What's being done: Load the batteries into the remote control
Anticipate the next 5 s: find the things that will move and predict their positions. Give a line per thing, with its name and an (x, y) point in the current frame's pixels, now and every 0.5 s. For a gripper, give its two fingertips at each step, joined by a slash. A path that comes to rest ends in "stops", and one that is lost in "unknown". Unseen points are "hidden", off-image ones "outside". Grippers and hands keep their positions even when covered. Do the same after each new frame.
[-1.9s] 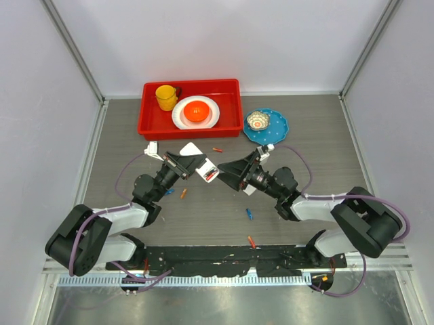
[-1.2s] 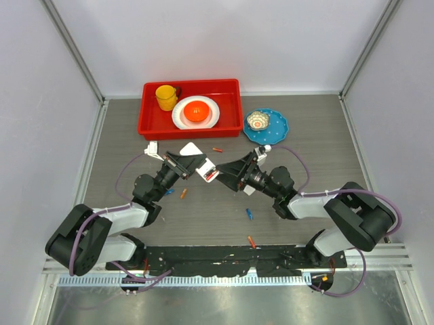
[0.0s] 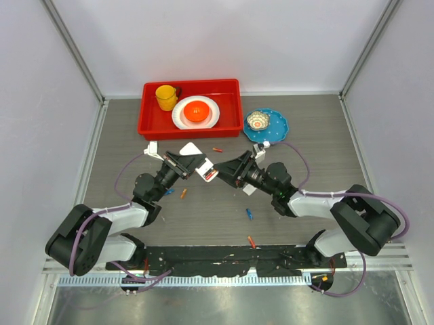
white remote control: (199, 162) (199, 162) (200, 163) (200, 162) (200, 164) (201, 167) (201, 170) (202, 173) (202, 176) (203, 180) (203, 183)
red-orange battery: (212, 176) (210, 177) (211, 178) (211, 177) (211, 177) (211, 181) (211, 185) (210, 188) (210, 192) (210, 195) (209, 199)
robot's left gripper: (205, 155)/(205, 154) (204, 155)/(204, 154) (205, 157)/(206, 156) (205, 155)/(205, 154) (205, 155)/(206, 154) (206, 155)/(206, 154) (206, 155)/(206, 154) (206, 155)/(206, 154) (210, 158)/(210, 157) (212, 174)/(212, 172) (211, 179)/(211, 178)
robot's right gripper: (213, 167)/(215, 174) (209, 172)/(213, 175) (208, 175)/(215, 179) (210, 173)/(218, 176) (216, 171)/(223, 173) (214, 169)/(220, 171) (213, 168)/(215, 168) (214, 167)/(220, 171) (236, 152)/(247, 154) (247, 188)/(265, 187) (245, 190)/(263, 184)

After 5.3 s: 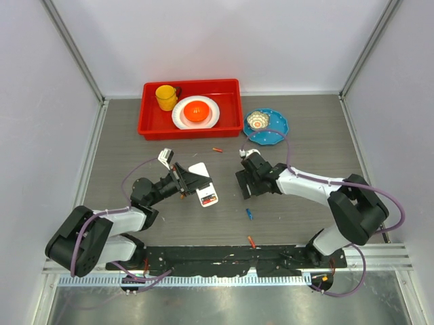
white battery cover: (250, 189) (249, 189) (247, 189) (245, 188) (244, 188) (242, 188) (242, 189) (240, 188) hidden hidden hidden
robot's right gripper: (246, 194)/(263, 187) (244, 192)/(260, 186) (243, 190)/(255, 186) (236, 191)/(252, 188) (242, 195)/(257, 189) (236, 190)/(251, 182) (237, 193)/(250, 185) (235, 191)/(248, 187) (233, 193)/(248, 188) (234, 194)/(247, 190) (237, 194)/(249, 190)

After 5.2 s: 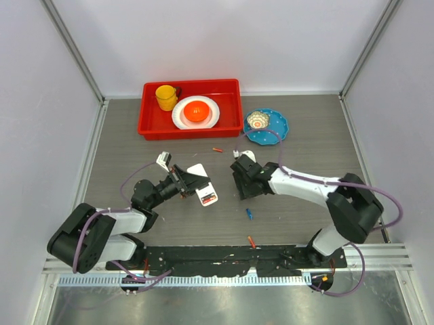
white remote control: (202, 185) (209, 178) (215, 175) (219, 178) (221, 180) stops
red-orange battery: (209, 200) (217, 192) (224, 187) (228, 191) (229, 194) hidden hidden hidden hidden hidden hidden
robot's left gripper: (209, 179)/(209, 178) (214, 172)/(215, 171) (221, 168)/(222, 167) (226, 173)/(227, 171) (228, 175)/(229, 174) (229, 175)/(230, 174) stops
robot's right gripper: (244, 195)/(255, 191) (243, 191)/(255, 184) (244, 195)/(256, 187) (237, 200)/(248, 192) (232, 200)/(243, 192) (231, 198)/(242, 190) (231, 198)/(242, 190) stops

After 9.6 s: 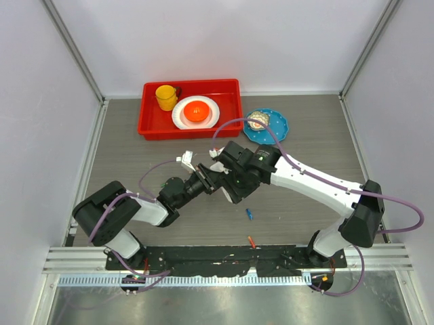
white remote control: (224, 182) (226, 183) (226, 183) (226, 183) (226, 183) (226, 182) (223, 179) (220, 175) stops
white battery cover: (231, 195) (232, 196) (233, 196) (232, 195) (232, 195) (233, 194) (231, 190) (228, 186) stops
robot's left gripper: (232, 176)/(233, 175) (233, 178)/(234, 177) (233, 177)/(234, 176) (232, 177)/(233, 176) (231, 177)/(232, 176) (231, 176)/(232, 175) (232, 176)/(232, 175) (223, 167)/(224, 165) (225, 170)/(225, 168) stops
robot's right gripper: (234, 201)/(244, 193) (241, 196)/(241, 196) (239, 193)/(241, 191) (236, 191)/(242, 187) (234, 190)/(241, 186) (231, 187)/(240, 183) (229, 179)/(239, 175) (238, 178)/(253, 175) (232, 181)/(242, 180) (229, 189)/(238, 187) (227, 189)/(233, 188)

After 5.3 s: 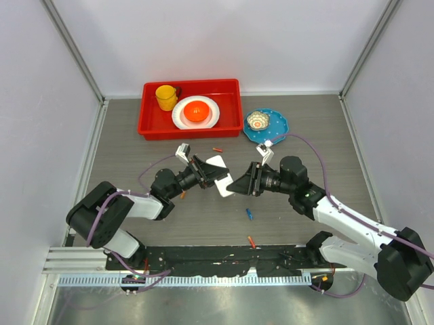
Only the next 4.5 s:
robot's left gripper: (228, 171)/(228, 169) (228, 171)/(228, 169) (230, 172)/(230, 170) (232, 172)/(232, 170) (230, 169)/(230, 167) (228, 166)/(228, 165) (232, 171)/(232, 170) (236, 178)/(236, 177) (234, 175)/(234, 174) (236, 164)/(236, 163)
robot's right gripper: (227, 188)/(231, 187) (227, 187)/(230, 187) (228, 188)/(230, 188) (227, 188)/(229, 189) (227, 184)/(230, 185) (226, 180)/(229, 181) (225, 177)/(229, 179) (228, 178)/(233, 178) (231, 183)/(235, 182) (231, 183)/(233, 183)

